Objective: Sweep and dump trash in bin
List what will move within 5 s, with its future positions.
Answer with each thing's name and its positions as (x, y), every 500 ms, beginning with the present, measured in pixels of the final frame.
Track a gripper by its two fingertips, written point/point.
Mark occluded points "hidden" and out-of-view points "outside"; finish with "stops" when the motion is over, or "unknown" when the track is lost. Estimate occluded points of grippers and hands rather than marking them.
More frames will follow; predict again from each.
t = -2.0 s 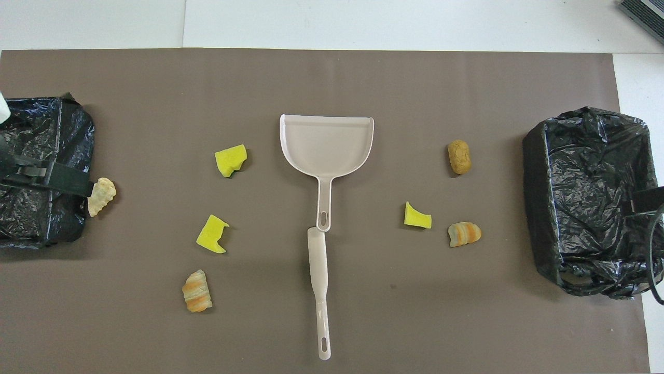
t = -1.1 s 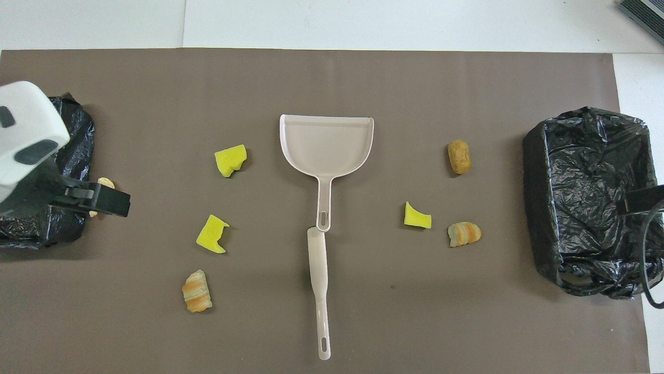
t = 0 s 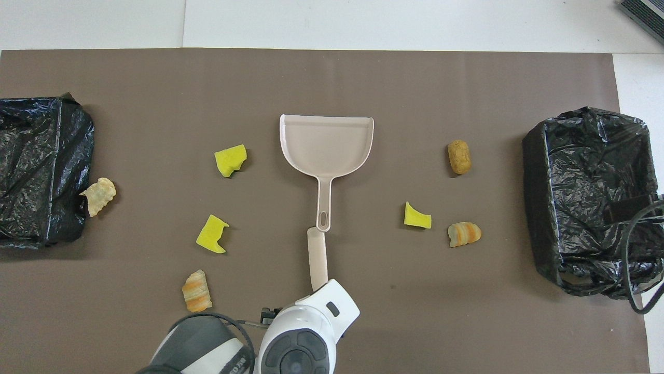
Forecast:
beige hand brush: (320, 289) (320, 289) (321, 289) (315, 291) (261, 297) (214, 311) (198, 315) (179, 284) (148, 229) (115, 194) (62, 200)
L-shaped yellow sponge piece: (212, 234) (212, 234) (212, 234) (212, 234) (212, 234) (212, 234) (212, 234) (210, 221) (208, 197) (213, 188) (213, 188)
large striped bread piece: (197, 292) (197, 292) (197, 292) (197, 292) (197, 292) (197, 292) (195, 288) (187, 260) (182, 218) (187, 209) (187, 209)
robot's left gripper: (326, 316)/(282, 311) (340, 323)/(305, 319) (333, 328)/(310, 325) (324, 331)/(312, 330) (247, 346)/(234, 342) (179, 359)/(169, 352) (166, 361)/(160, 350) (131, 319)/(128, 309) (118, 240)/(114, 230) (88, 230)/(79, 223) (48, 243)/(32, 241)
robot's right gripper: outside/(609, 216) outside/(607, 205) outside/(606, 205) outside/(606, 205) (657, 202)/(600, 205) (493, 189)/(443, 186) (375, 204)/(334, 195) (341, 213)/(303, 206) (345, 207)/(307, 200) (335, 207)/(315, 204) (336, 201)/(322, 200)

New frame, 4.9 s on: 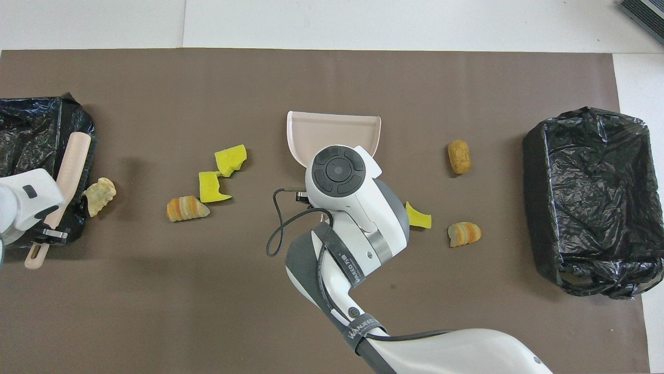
beige dustpan: (333, 154) (342, 147) (341, 191) (332, 213) (329, 211) (334, 209) (336, 209) (335, 212) (334, 220) stops
beige hand brush: (61, 195) (66, 229) (82, 235) (129, 239) (200, 237) (262, 246) (293, 238) (248, 205) (215, 185) (210, 197) (248, 238)
yellow sponge chunk: (230, 160) (230, 160) (230, 160) (233, 159) (242, 156) (244, 156) (244, 156) (244, 156) (244, 156) (252, 168) (284, 193)
L-shaped yellow sponge piece: (213, 188) (213, 188) (213, 188) (223, 189) (257, 193) (303, 215) (318, 219) (317, 222) (316, 229) (315, 233) (320, 234)
large striped bread piece: (187, 209) (187, 209) (187, 209) (198, 212) (234, 224) (273, 235) (279, 234) (280, 238) (278, 246) (277, 249) (286, 251)
pale lumpy food scrap: (100, 195) (100, 195) (108, 193) (148, 193) (222, 191) (286, 199) (293, 202) (292, 205) (289, 207) (287, 208) (304, 212)
robot's left gripper: (50, 238)/(35, 236) (65, 268)/(50, 268) (75, 275)/(61, 275) (127, 278)/(114, 277) (190, 275)/(178, 274) (259, 288)/(248, 285) (300, 285)/(288, 282) (253, 249)/(241, 248) (189, 214)/(178, 210) (187, 232)/(178, 227) (232, 276)/(221, 271)
robot's right gripper: (335, 202)/(321, 201) (382, 193)/(369, 200) (405, 214)/(399, 227) (385, 223)/(381, 237) (387, 223)/(382, 237) (395, 222)/(390, 235) stops

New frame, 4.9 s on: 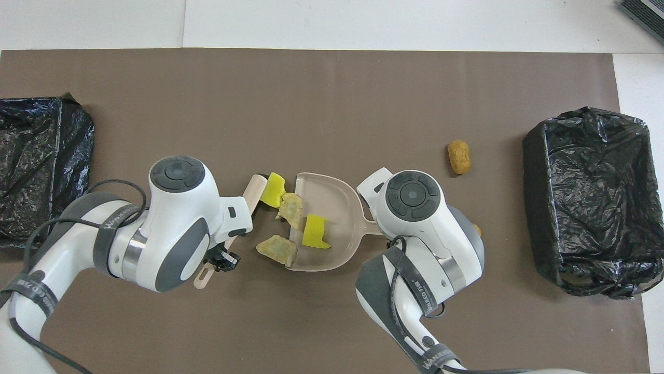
beige dustpan: (333, 223) (333, 223) (333, 223) (334, 223) (358, 200) (384, 179) (449, 155) (563, 162) (641, 181) (634, 183) (633, 191)
beige hand brush: (234, 228) (282, 267) (285, 265) (263, 282) (279, 324) (292, 349) (299, 352) stops
yellow sponge chunk: (273, 190) (312, 201) (312, 190) (309, 193) (336, 171) (364, 149) (428, 124) (538, 130) (616, 151) (582, 151) (561, 150)
L-shaped yellow sponge piece: (315, 233) (332, 237) (340, 234) (341, 233) (365, 214) (391, 193) (455, 171) (570, 179) (647, 195) (615, 191) (595, 196)
large striped bread piece: (277, 249) (309, 255) (316, 255) (314, 255) (334, 232) (358, 210) (419, 188) (532, 198) (620, 219) (593, 218) (568, 212)
pale lumpy food scrap: (290, 210) (339, 216) (338, 211) (339, 210) (365, 189) (393, 168) (457, 145) (569, 151) (646, 169) (598, 173) (569, 176)
robot's left gripper: (217, 264)/(207, 259) (274, 308)/(263, 305) (281, 306)/(269, 304) (257, 329)/(244, 326) outside outside outside outside outside (303, 321)/(257, 322) (230, 228)/(179, 229)
robot's right gripper: (393, 222)/(392, 235) (393, 222)/(392, 235) (393, 222)/(392, 235) (393, 222)/(392, 235) (417, 207)/(414, 221) (439, 193)/(435, 207) (524, 165)/(520, 180) outside/(661, 194) outside outside outside

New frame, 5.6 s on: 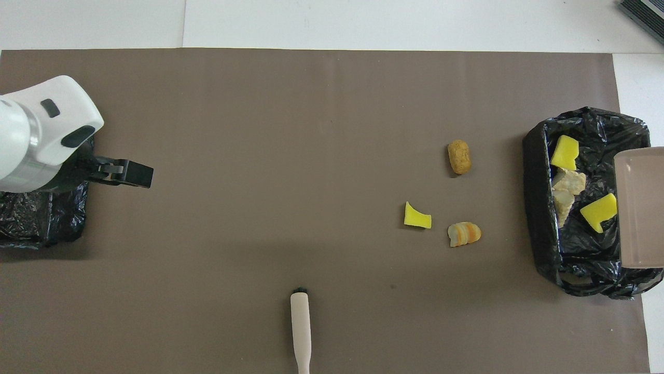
beige dustpan: (652, 207) (589, 167) (497, 142) (379, 138) (315, 152) (299, 152) stops
robot's left gripper: (139, 180)/(83, 174) (86, 183)/(25, 173) (83, 184)/(22, 172) (82, 184)/(21, 172) (82, 184)/(21, 172) (82, 184)/(21, 172) (85, 185)/(23, 172) (215, 178)/(160, 172) (298, 179)/(254, 178) (321, 184)/(282, 186) (321, 188)/(290, 190)
robot's right gripper: outside outside (559, 180)/(540, 190) (393, 183)/(377, 185) (316, 192)/(302, 192) (313, 191)/(293, 191) (369, 219)/(321, 223) (354, 313)/(308, 322) outside outside outside

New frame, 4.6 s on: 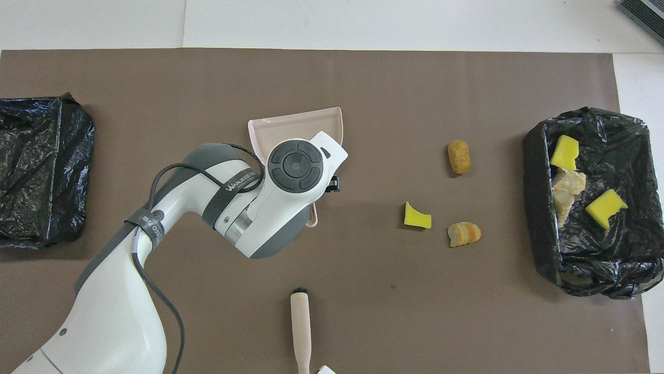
beige dustpan: (299, 151) (299, 151) (297, 148) (279, 143) (296, 176) (310, 198) (324, 213) (325, 220) (320, 225) (320, 224) (321, 215)
beige hand brush: (302, 350) (302, 350) (302, 347) (354, 326) (435, 281) (466, 266) (467, 268) (424, 276) (376, 283) (367, 270) (441, 232)
small yellow sponge wedge: (417, 216) (417, 216) (417, 216) (417, 216) (417, 216) (417, 216) (417, 216) (404, 214) (382, 211) stops
small striped bread piece: (464, 234) (464, 234) (464, 234) (464, 234) (464, 234) (458, 235) (448, 236) (404, 246) (364, 257) hidden (316, 235)
robot's left gripper: (323, 186)/(284, 187) (320, 188)/(291, 190) (305, 183)/(292, 183) (248, 186)/(236, 177) (245, 211)/(240, 198) (269, 211)/(266, 198) (283, 228)/(281, 215) (278, 231)/(277, 218) (274, 235)/(273, 222) stops
robot's right gripper: outside outside outside outside (449, 319)/(437, 319) (514, 299)/(501, 299) (494, 302)/(482, 302) (422, 313)/(411, 314) (374, 321)/(364, 321) (370, 312)/(358, 312) (466, 266)/(454, 270)

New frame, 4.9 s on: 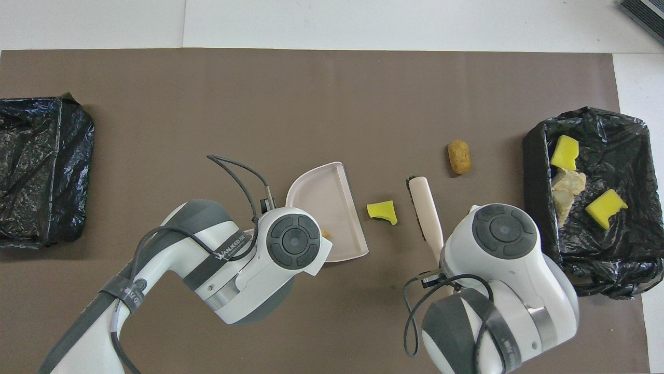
beige dustpan: (321, 215) (321, 215) (321, 215) (321, 215) (321, 215) (318, 215) (312, 214) (261, 206) (150, 184) (45, 168) hidden
beige hand brush: (435, 240) (485, 182) (493, 178) (440, 211) (381, 246) (389, 246) (403, 245) (404, 256) (350, 278) (326, 293) (323, 295)
small yellow sponge wedge: (382, 211) (382, 211) (382, 211) (364, 222) (345, 236) (335, 240) (322, 243) (272, 237) (166, 219) (50, 208) hidden
small striped bread piece: (316, 235) (316, 235) (316, 235) hidden hidden (312, 228) (309, 226) (258, 221) (150, 204) (36, 189) hidden
brown oval nugget: (459, 157) (459, 157) (455, 162) (407, 187) (354, 212) (342, 214) (332, 216) (285, 210) (177, 189) (58, 176) hidden
robot's left gripper: (272, 235)/(269, 222) (272, 235)/(268, 223) (272, 236)/(268, 223) (272, 236)/(268, 223) (273, 237)/(269, 224) (273, 236)/(269, 223) (263, 228)/(261, 214) (207, 218)/(205, 204) (93, 206)/(91, 192) outside outside
robot's right gripper: (455, 275)/(443, 278) (522, 198)/(511, 204) (513, 201)/(503, 206) (453, 251)/(443, 255) (390, 282)/(380, 284) (378, 287)/(367, 287) (418, 284)/(406, 286) (417, 300)/(404, 301) (355, 327)/(343, 327) (329, 337)/(318, 337) (332, 337)/(321, 337)

